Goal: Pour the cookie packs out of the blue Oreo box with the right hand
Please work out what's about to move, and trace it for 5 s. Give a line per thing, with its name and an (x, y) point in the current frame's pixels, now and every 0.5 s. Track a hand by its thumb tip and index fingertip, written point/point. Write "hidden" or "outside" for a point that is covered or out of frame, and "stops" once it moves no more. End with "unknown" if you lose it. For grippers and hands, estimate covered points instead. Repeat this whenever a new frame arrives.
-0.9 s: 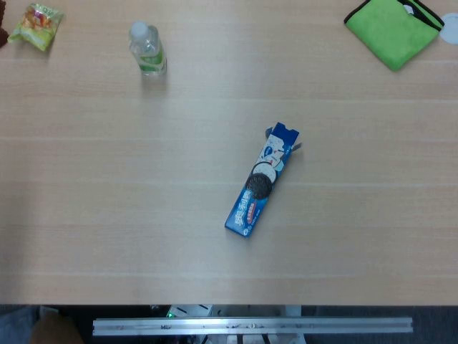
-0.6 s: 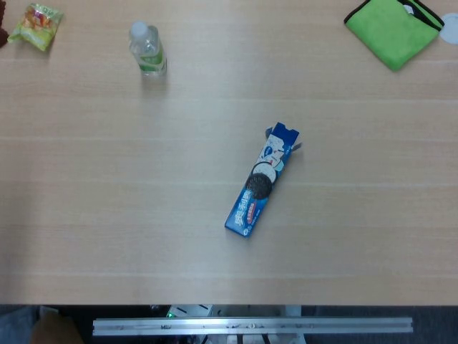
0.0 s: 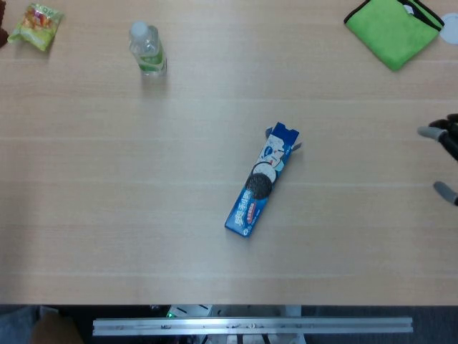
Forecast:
blue Oreo box: (262, 180) (262, 180) (262, 180) (262, 180) (266, 181) (267, 170) (261, 153) (254, 143) (247, 138) (249, 134) (252, 160)
right robot hand: (435, 185)/(419, 130) (333, 189)/(293, 150) (276, 201)/(241, 179) (262, 206)/(226, 188) (261, 206)/(234, 193) (261, 193)/(239, 170) (253, 174)/(237, 144) (244, 163)/(231, 130) (239, 158)/(225, 119) (239, 155)/(220, 109) (244, 169)/(218, 127)

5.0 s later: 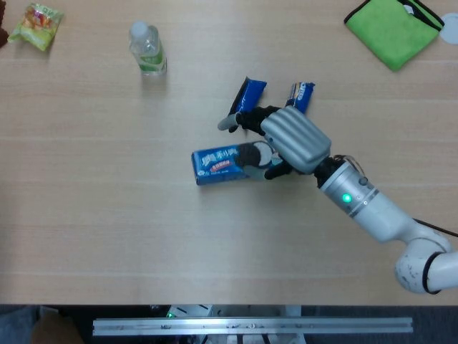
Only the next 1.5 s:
blue Oreo box: (252, 160) (256, 171) stops
right robot hand: (244, 169)/(218, 127) (274, 172)/(250, 135) (364, 161)/(344, 118) (453, 167)/(448, 118)

